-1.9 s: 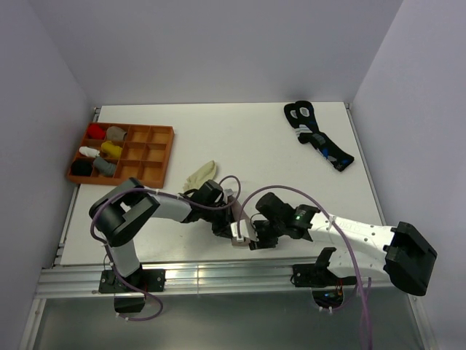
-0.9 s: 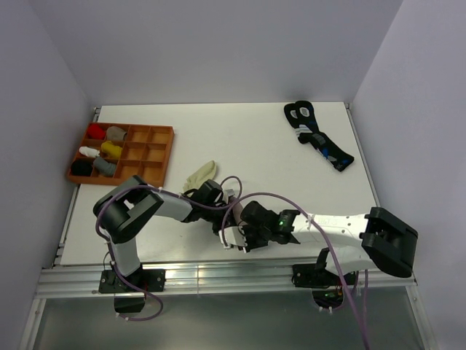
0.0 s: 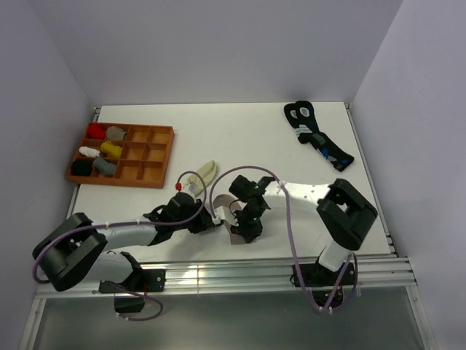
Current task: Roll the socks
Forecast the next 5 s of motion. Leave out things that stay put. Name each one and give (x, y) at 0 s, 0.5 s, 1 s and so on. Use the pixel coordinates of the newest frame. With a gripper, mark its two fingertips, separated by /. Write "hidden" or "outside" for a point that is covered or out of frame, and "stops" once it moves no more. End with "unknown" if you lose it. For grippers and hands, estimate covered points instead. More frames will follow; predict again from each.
taupe sock: (233, 219) (239, 224) (243, 225) (244, 225) (245, 225) (247, 225) (248, 225) (246, 225) (241, 225) stops
robot's left gripper: (216, 224)/(218, 223) (226, 229)/(229, 229) (238, 228)/(244, 232) (243, 231)/(249, 236) (244, 232)/(250, 237) (250, 237)/(251, 238) (249, 237)/(249, 238) (244, 236)/(244, 236) (239, 235)/(239, 235) stops
robot's right gripper: (247, 241)/(247, 238) (250, 239)/(250, 237) (251, 240)/(251, 239) (251, 240)/(251, 239) (253, 239)/(253, 238) (256, 241)/(256, 240) (256, 230)/(257, 225) (267, 221)/(268, 211) (260, 242)/(258, 229) (251, 246)/(247, 233) (247, 240)/(246, 236)

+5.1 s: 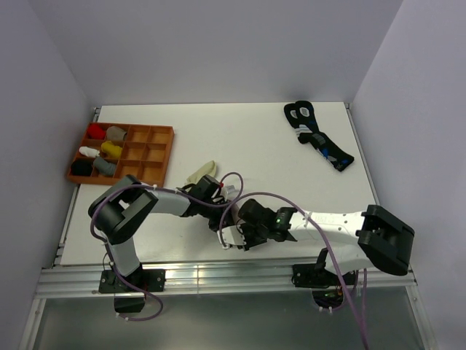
robot's left gripper: (237, 236)/(238, 236) (239, 230)/(240, 230) (232, 218)/(232, 218) (236, 216)/(236, 216) (238, 215)/(238, 215) (236, 216)/(239, 215) (224, 215)/(229, 212) (219, 215)/(221, 215) (228, 229)/(229, 229) (235, 227)/(236, 227) (227, 231)/(231, 231)
robot's right gripper: (247, 240)/(246, 236) (250, 241)/(249, 238) (252, 243)/(251, 239) (251, 247)/(250, 243) (252, 242)/(251, 239) (249, 245)/(248, 242) (244, 242)/(243, 240) (252, 243)/(252, 241) (254, 241)/(254, 239) stops

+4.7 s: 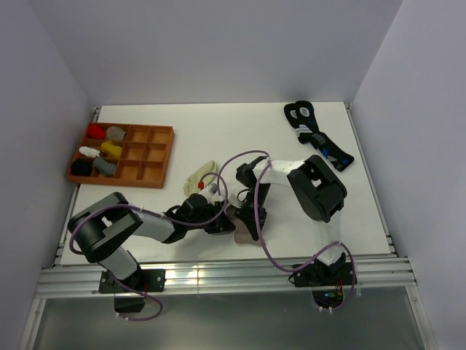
taupe sock: (244, 227) (245, 227) (246, 227) (246, 227) (247, 227) (249, 228) (250, 228) (251, 228) (252, 227) (253, 226) (254, 224)
robot's left gripper: (233, 227)/(235, 227) (227, 231)/(231, 233) (239, 226)/(247, 233) (240, 230)/(247, 236) (246, 235)/(246, 235) (249, 236)/(249, 236) (249, 238)/(249, 238) (249, 239)/(249, 239) (250, 239)/(250, 239) (251, 241)/(251, 241) (252, 235)/(252, 235)
robot's right gripper: (255, 239)/(255, 238) (254, 240)/(255, 239) (254, 240)/(255, 239) (254, 240)/(255, 239) (255, 241)/(256, 239) (253, 223)/(258, 218) (246, 206)/(250, 200) (242, 215)/(246, 209) (245, 216)/(245, 216) (254, 208)/(255, 208) (256, 205)/(256, 205)

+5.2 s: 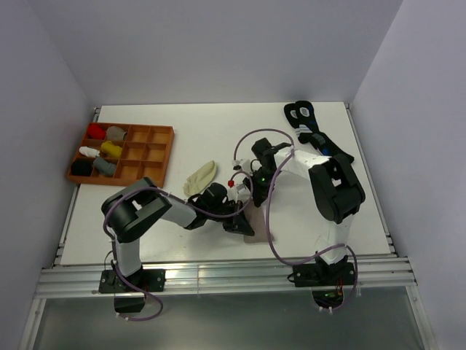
taupe sock: (256, 223) (256, 224) (256, 225) (255, 225) (255, 225) (253, 224) (249, 222) (245, 221) (248, 220) stops
robot's left gripper: (253, 234)/(253, 234) (252, 235)/(252, 235) (251, 237)/(251, 237) (251, 237)/(251, 237) (251, 238)/(251, 238) (250, 237)/(250, 237) (241, 230)/(245, 229) (227, 223)/(232, 222) (214, 228)/(217, 228) (235, 221)/(243, 225) (242, 221)/(250, 227)
robot's right gripper: (257, 205)/(257, 204) (260, 197)/(264, 189) (274, 227)/(274, 216) (267, 240)/(264, 227) (265, 245)/(261, 233) (262, 240)/(260, 236) (257, 238)/(256, 234) (255, 237)/(254, 233) (255, 233)/(255, 231) stops

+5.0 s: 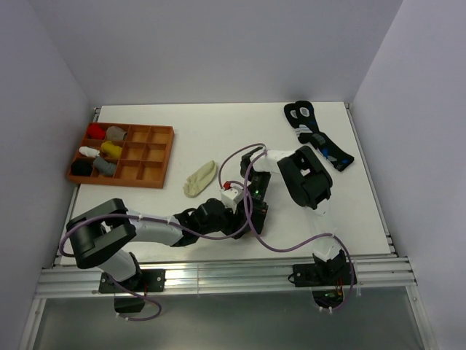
robot's left gripper: (242, 221)/(250, 227) (250, 226)/(251, 227) (250, 227)/(252, 228) (253, 227)/(255, 228) (252, 227)/(253, 227) (254, 227)/(254, 227) (253, 230)/(254, 230) (253, 230)/(254, 230) (249, 228)/(250, 228) (232, 227)/(233, 226) (239, 222)/(241, 222)
robot's right gripper: (258, 233)/(258, 232) (259, 233)/(259, 232) (259, 233)/(260, 231) (261, 220)/(263, 216) (274, 218)/(275, 208) (270, 229)/(269, 217) (264, 238)/(262, 226) (262, 236)/(260, 225) (259, 232)/(258, 227) (262, 229)/(261, 224) (263, 230)/(263, 225)

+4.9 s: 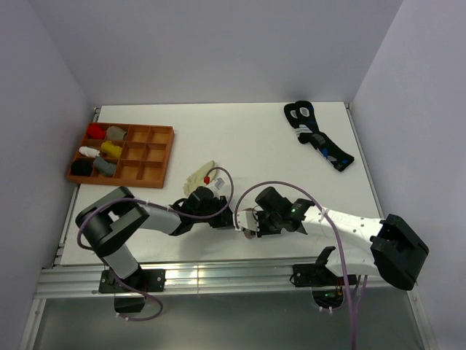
taupe sock: (251, 223) (252, 222) (253, 222) (254, 222) (255, 222) (256, 222) (257, 223) (259, 223) stops
robot's left gripper: (237, 222)/(239, 222) (247, 219)/(248, 218) (241, 216)/(243, 215) (230, 223)/(233, 222) (246, 212)/(252, 215) (245, 217)/(252, 221) (250, 220)/(256, 223) (257, 223)/(257, 223) stops
robot's right gripper: (263, 229)/(262, 225) (262, 232)/(261, 227) (260, 229)/(260, 226) (259, 229)/(261, 227) (260, 228)/(261, 227) (261, 228)/(262, 227) (262, 229)/(263, 227) (264, 229)/(266, 228) (265, 221)/(269, 216) (274, 212)/(278, 202) (277, 219)/(278, 206)

